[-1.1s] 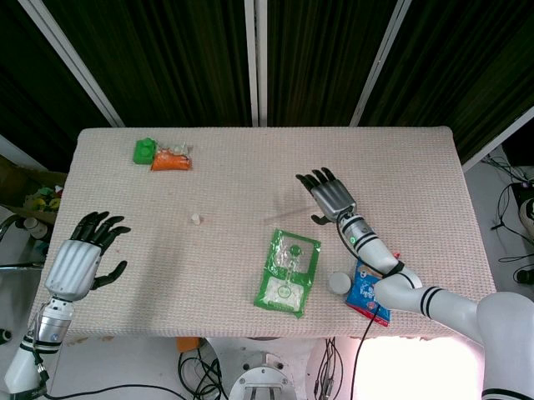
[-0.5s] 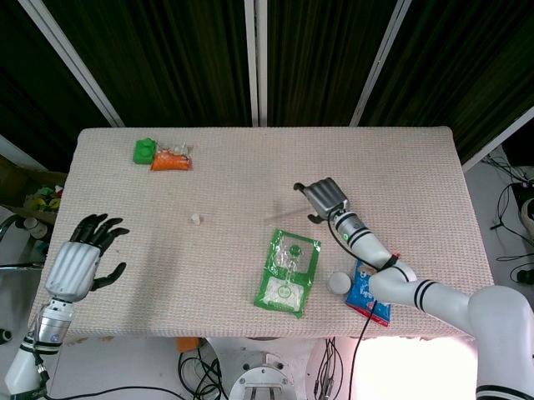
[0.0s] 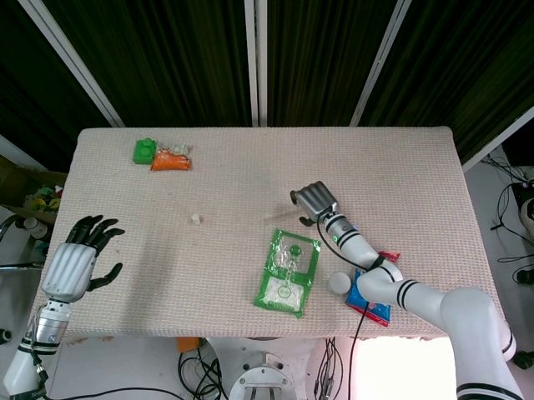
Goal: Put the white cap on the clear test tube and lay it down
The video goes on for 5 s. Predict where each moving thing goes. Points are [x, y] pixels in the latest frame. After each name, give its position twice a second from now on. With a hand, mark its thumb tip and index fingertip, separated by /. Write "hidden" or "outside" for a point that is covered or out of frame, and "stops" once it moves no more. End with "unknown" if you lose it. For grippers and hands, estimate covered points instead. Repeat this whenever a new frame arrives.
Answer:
clear test tube: [296, 212] [296, 212] [296, 211] [300, 205] [320, 191] [337, 186] [339, 189] [339, 191] [332, 195] [299, 202] [272, 205]
small white cap: [196, 219] [196, 219] [196, 219] [196, 219] [196, 219] [196, 219] [196, 219] [196, 218] [194, 212] [204, 200] [222, 196]
left robot hand: [120, 265]/[124, 232] [119, 265]/[123, 232] [119, 265]/[123, 232] [125, 262]/[129, 228] [151, 243]/[157, 217] [183, 226]/[189, 207] [195, 223]/[200, 210] [196, 221]/[200, 212] [194, 216]/[197, 208] [203, 205]/[206, 195] [221, 201]/[225, 190]
right robot hand: [300, 218]/[295, 203] [300, 216]/[296, 205] [301, 214]/[298, 206] [302, 209]/[300, 200] [323, 196]/[321, 187] [344, 191]/[343, 181] [346, 194]/[345, 184] [346, 196]/[345, 186] [339, 200]/[338, 190] [303, 207]/[301, 198] [275, 209]/[273, 200]

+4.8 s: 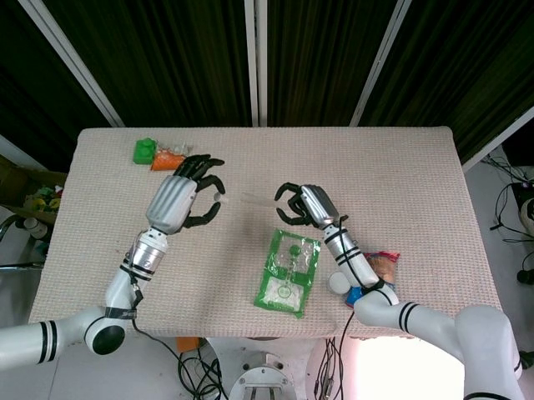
clear test tube: [275, 204] [268, 205] [265, 204] [262, 203] [260, 202] [259, 201] [270, 202] [285, 201] [282, 208] [280, 212] [280, 212]
small white cap: [220, 198] [225, 194] [226, 193] [228, 192] [227, 192] [224, 191] [235, 196] [250, 198] [248, 211] [246, 218] [246, 218]
left robot hand: [219, 203]/[223, 193] [223, 199]/[227, 188] [226, 199]/[230, 188] [228, 198]/[231, 187] [227, 198]/[231, 187] [227, 196]/[230, 194] [214, 198]/[221, 166] [185, 208]/[190, 178] [177, 211]/[182, 180] [137, 216]/[140, 185] [83, 223]/[83, 190]
right robot hand: [278, 208]/[275, 199] [272, 210]/[270, 201] [269, 209]/[267, 200] [267, 209]/[265, 200] [264, 208]/[262, 198] [263, 207]/[260, 197] [276, 208]/[274, 198] [290, 206]/[288, 198] [288, 214]/[286, 191] [322, 214]/[322, 181] [375, 207]/[378, 171]

